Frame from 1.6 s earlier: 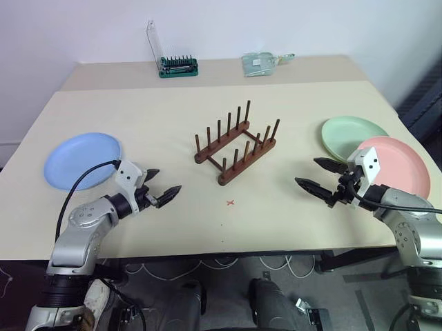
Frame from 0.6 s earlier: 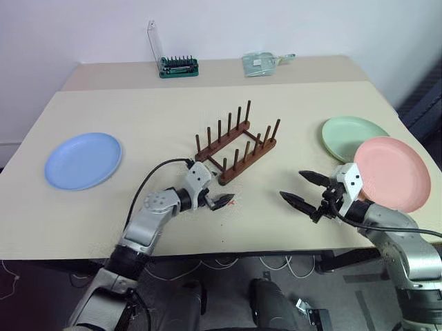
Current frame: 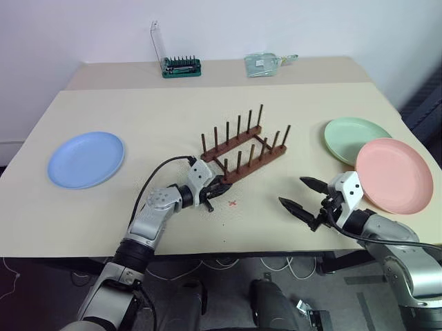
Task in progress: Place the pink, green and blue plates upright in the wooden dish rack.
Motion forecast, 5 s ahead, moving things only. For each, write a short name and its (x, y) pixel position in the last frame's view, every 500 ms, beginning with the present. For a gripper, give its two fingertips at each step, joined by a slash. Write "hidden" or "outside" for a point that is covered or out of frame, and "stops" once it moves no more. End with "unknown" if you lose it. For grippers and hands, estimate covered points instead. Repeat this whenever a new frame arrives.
wooden dish rack: (245, 146) (256, 156) (264, 162) (260, 153) (256, 144) stops
pink plate: (392, 174) (392, 174) (392, 174) (392, 174) (392, 174) (392, 174) (397, 165) (391, 113) (300, 67) (294, 95) (297, 113)
left gripper: (229, 179)/(232, 183) (219, 190)/(222, 197) (216, 196)/(219, 204) (236, 185)/(237, 187) (232, 177)/(233, 179) (247, 195)/(248, 197) (253, 198)/(253, 201) (252, 197)/(253, 199) (253, 194)/(254, 196) (248, 191)/(248, 194) (246, 192)/(247, 194)
right gripper: (278, 198)/(300, 178) (288, 201)/(302, 187) (294, 198)/(302, 191) (287, 175)/(290, 173) (295, 169)/(303, 163) (334, 184)/(358, 165) (368, 182)/(375, 174) (372, 136)/(376, 132) (298, 81)/(303, 79) (298, 93)/(303, 91) (314, 91)/(326, 87)

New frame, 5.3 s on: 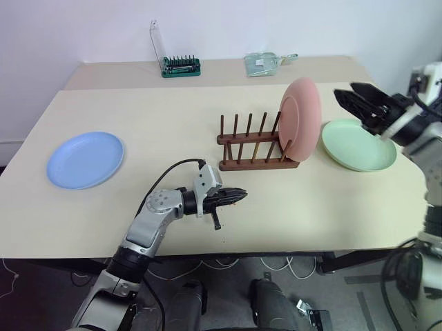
green plate: (357, 143) (357, 143) (368, 142) (317, 58) (275, 65) (263, 99) (263, 111) (264, 121) stops
blue plate: (84, 161) (84, 161) (84, 161) (84, 161) (84, 161) (84, 161) (84, 161) (84, 161) (77, 165) (109, 128) (142, 91)
left gripper: (247, 192)/(247, 194) (250, 191)/(251, 194) (249, 191)/(250, 194) (250, 192)/(250, 194) (250, 192)/(251, 194) (249, 190)/(250, 192) (246, 184)/(247, 187) (244, 180)/(244, 183) (96, 110)/(128, 113) (103, 93)/(124, 94) (109, 77)/(120, 75)
right gripper: (334, 90)/(350, 83) (333, 177)/(359, 159) (351, 162)/(354, 159) (308, 90)/(314, 87) (274, 85)/(279, 82) (263, 101)/(270, 98) (262, 100)/(277, 96) (265, 98)/(288, 89) (242, 126)/(262, 83) (233, 131)/(249, 88) (223, 136)/(235, 92)

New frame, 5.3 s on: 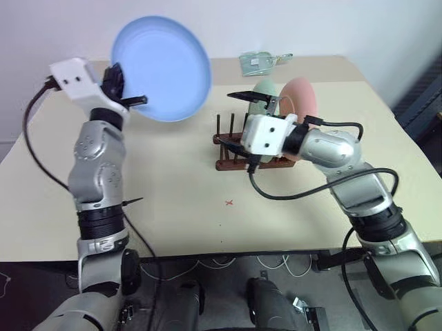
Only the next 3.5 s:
blue plate: (162, 69) (186, 67) (190, 65) (198, 66) (211, 81) (222, 104) (224, 113) (227, 121)
left gripper: (113, 67)/(118, 63) (121, 58)/(136, 50) (105, 51)/(131, 37) (106, 82)/(138, 73) (143, 146)/(169, 157) (176, 167)/(196, 184) (178, 168)/(198, 185) (180, 168)/(200, 186)
right gripper: (217, 139)/(227, 95) (209, 130)/(214, 100) (202, 122)/(203, 107) (196, 109)/(199, 104) (200, 97)/(208, 94) (212, 97)/(220, 95) (211, 90)/(231, 81) (211, 83)/(242, 68)

